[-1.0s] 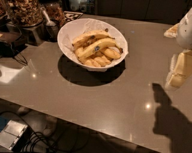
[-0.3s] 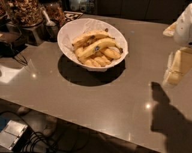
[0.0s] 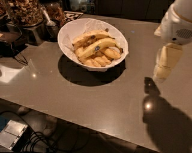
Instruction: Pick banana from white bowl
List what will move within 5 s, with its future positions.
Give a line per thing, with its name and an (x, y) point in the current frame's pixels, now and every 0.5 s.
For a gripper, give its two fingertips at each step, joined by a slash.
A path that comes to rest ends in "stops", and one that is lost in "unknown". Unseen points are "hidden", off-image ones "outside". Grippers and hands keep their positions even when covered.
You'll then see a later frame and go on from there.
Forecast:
robot gripper: (158, 81)/(155, 33) (148, 77)/(145, 35) (141, 74)/(138, 35) (129, 70)/(126, 34) (121, 65)/(117, 33) (115, 60)/(111, 32) (110, 56)/(105, 31) (107, 54)/(101, 32) (105, 52)/(98, 32) (105, 53)/(98, 34) (106, 55)/(99, 36)

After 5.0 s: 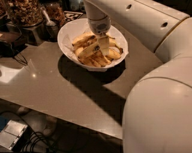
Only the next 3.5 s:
yellow banana with blue sticker: (99, 47) (99, 47) (99, 47) (102, 46) (105, 45) (109, 43) (114, 45) (118, 47)
robot gripper: (106, 55)/(99, 36) (104, 53)/(100, 39) (103, 51)/(100, 41) (107, 50)/(104, 39) (110, 49)/(108, 37) (115, 48)/(113, 35) (120, 51)/(118, 35) (123, 53)/(121, 37)

